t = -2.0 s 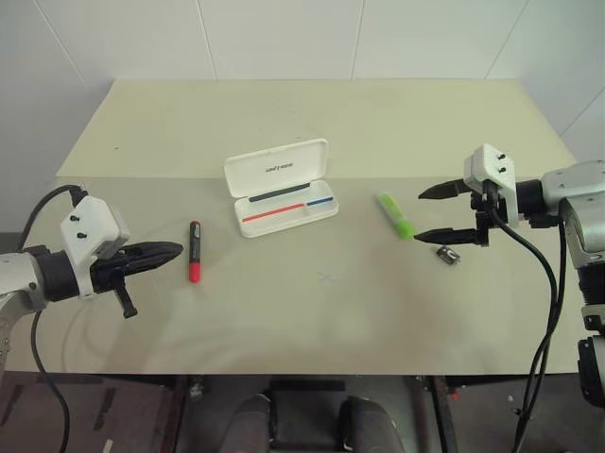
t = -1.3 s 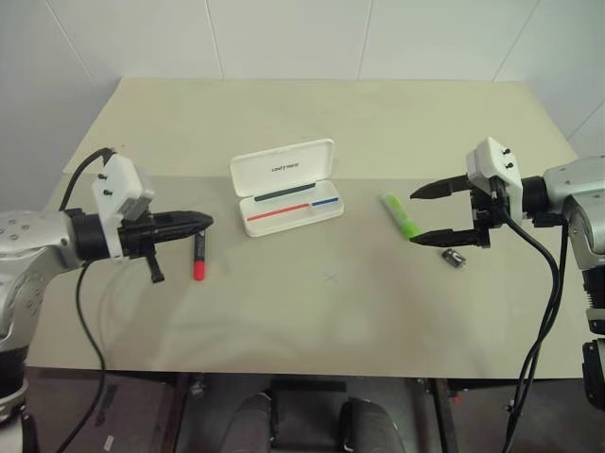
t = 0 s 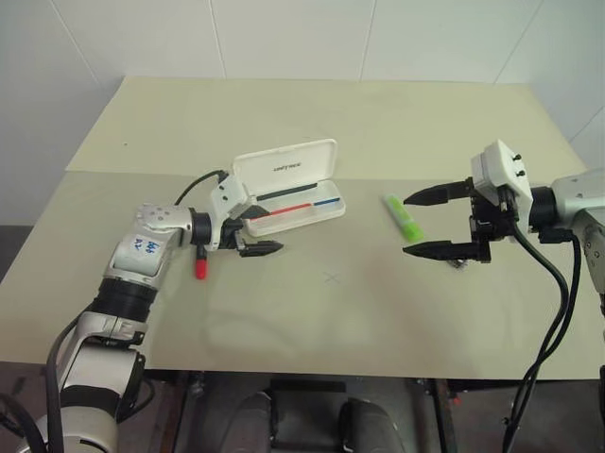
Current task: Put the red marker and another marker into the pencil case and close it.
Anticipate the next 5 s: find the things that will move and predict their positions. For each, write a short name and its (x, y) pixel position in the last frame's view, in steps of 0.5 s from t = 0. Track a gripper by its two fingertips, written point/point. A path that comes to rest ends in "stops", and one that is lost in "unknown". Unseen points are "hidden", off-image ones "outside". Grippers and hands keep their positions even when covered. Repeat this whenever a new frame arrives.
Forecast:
white pencil case: (287, 189) (287, 189) (284, 193) (320, 261) (330, 259) stops
left gripper: (270, 213)/(284, 245) (274, 221)/(280, 235) (271, 233)/(274, 237) (287, 297)/(288, 302) (301, 294)/(302, 299) (301, 294)/(302, 298) (300, 285)/(302, 302) (287, 268)/(294, 300) (225, 237)/(248, 260) (164, 206)/(202, 221) (172, 213)/(210, 222)
right gripper: (403, 202)/(402, 249) (406, 201)/(404, 249) (406, 200)/(404, 248) (407, 201)/(406, 249) (411, 243)/(419, 293) (411, 242)/(419, 293) (412, 238)/(419, 289) (411, 233)/(417, 284) (398, 232)/(407, 284) (385, 231)/(397, 284) (375, 232)/(386, 284)

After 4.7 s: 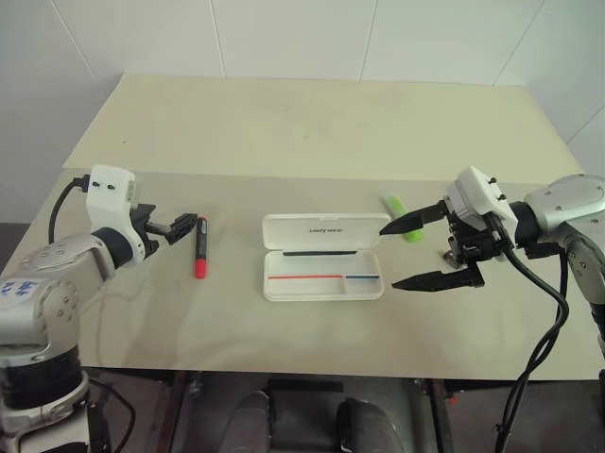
red and black marker: (201, 247) (204, 247) (206, 246) (195, 242) (184, 237) (225, 249) (289, 262) (314, 263) (310, 257) stops
left gripper: (155, 206)/(197, 215) (183, 218)/(218, 227) (208, 228)/(236, 235) (204, 225)/(221, 231) (200, 221)/(206, 226) (244, 239)/(248, 245) (305, 259)/(308, 264) (340, 260)/(343, 277) (342, 232)/(352, 275) (282, 158)/(308, 206) (283, 155)/(308, 203)
right gripper: (379, 233)/(391, 285) (373, 232)/(383, 284) (368, 231)/(377, 285) (379, 209)/(386, 266) (389, 187)/(395, 246) (417, 189)/(422, 244) (426, 192)/(429, 246) (428, 198)/(431, 250) (426, 204)/(424, 251) (414, 198)/(393, 226) (412, 200)/(392, 223)

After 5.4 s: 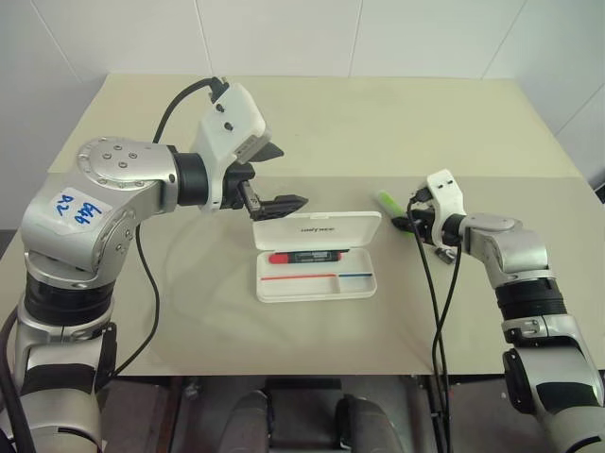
green highlighter: (396, 213) (385, 178) (328, 243) (302, 281) (299, 283) stops
small grey pencil sharpener: (446, 255) (441, 252) (441, 252) hidden hidden hidden (441, 252) (440, 249) (417, 255) (382, 269) (354, 281)
left gripper: (285, 153)/(308, 200) (257, 161)/(278, 210) (216, 226)/(224, 280) (211, 249)/(216, 303) (223, 251)/(229, 308) (253, 248)/(257, 309) (302, 240)/(310, 295) (310, 236)/(320, 290) (302, 238)/(313, 291) (291, 244)/(302, 295) (284, 248)/(294, 299)
right gripper: (411, 202)/(391, 221) (398, 177)/(385, 191) (339, 234)/(338, 259) (307, 272)/(309, 292) (312, 268)/(316, 292) (371, 248)/(375, 292) (442, 231)/(423, 258) (441, 239)/(428, 250) (412, 249)/(408, 256) (377, 262)/(375, 272) (350, 270)/(350, 290)

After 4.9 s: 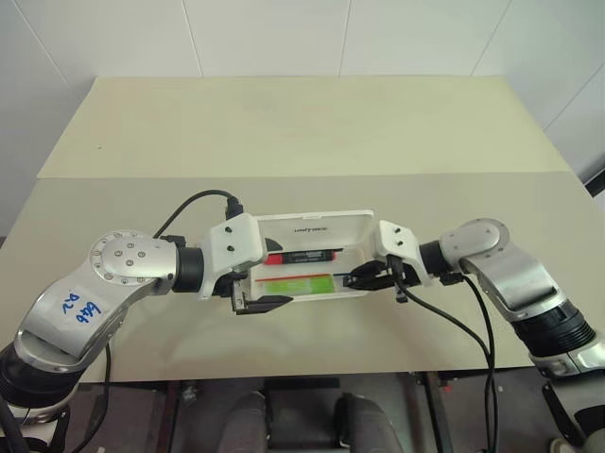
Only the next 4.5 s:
white pencil case: (311, 258) (311, 258) (308, 258) (311, 258) (310, 262) (313, 273) (312, 275) stops
left gripper: (283, 248)/(293, 298) (290, 246)/(299, 301) (232, 126)/(256, 186) (253, 191)/(260, 205) (271, 214)/(273, 218) (278, 254)/(278, 258) (287, 258)/(287, 260) (289, 265)/(289, 268) (237, 210)/(238, 212) (145, 243)/(146, 246)
right gripper: (350, 273)/(349, 286) (350, 261)/(355, 306) (399, 219)/(403, 264) (391, 166)/(395, 224) (392, 169)/(392, 224) (390, 177)/(390, 231) (384, 187)/(384, 240) (383, 197)/(383, 247) (389, 194)/(389, 242) (408, 198)/(408, 237)

